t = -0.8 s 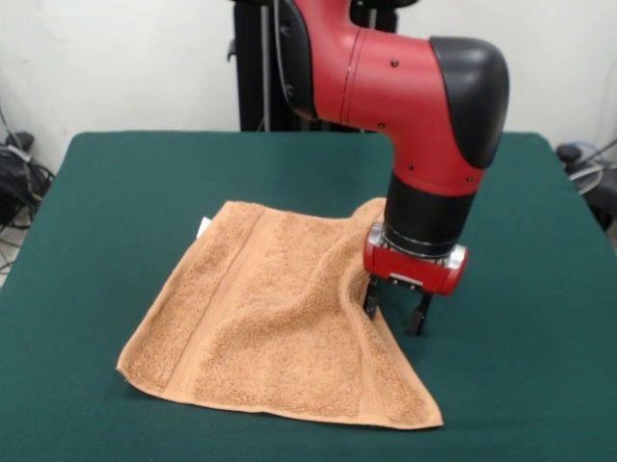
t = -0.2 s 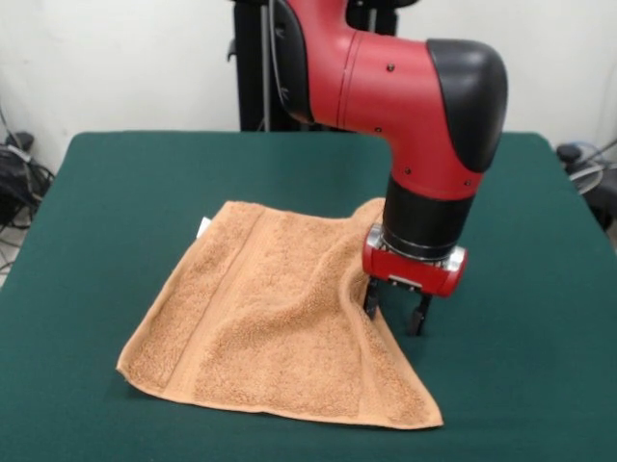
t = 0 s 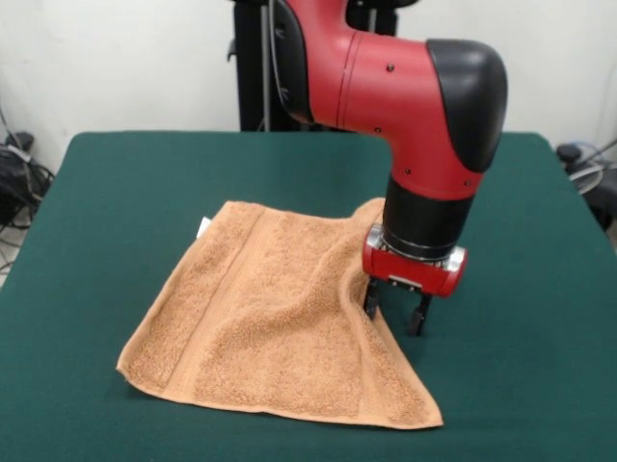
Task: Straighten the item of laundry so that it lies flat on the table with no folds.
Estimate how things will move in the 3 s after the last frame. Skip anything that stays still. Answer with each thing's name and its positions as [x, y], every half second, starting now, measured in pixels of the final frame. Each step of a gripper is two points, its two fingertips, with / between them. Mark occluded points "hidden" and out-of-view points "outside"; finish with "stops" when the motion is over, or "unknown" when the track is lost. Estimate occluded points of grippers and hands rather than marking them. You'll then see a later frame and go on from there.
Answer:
orange towel: [281, 316] [282, 317] [292, 322] [312, 334] [355, 355] [392, 367] [401, 370]
gripper: [408, 332]/[374, 321] [411, 334]/[376, 322] [426, 350]/[391, 337] [478, 384]/[440, 369] [549, 412]/[507, 396] [609, 431]/[562, 416] [567, 385]/[565, 384]

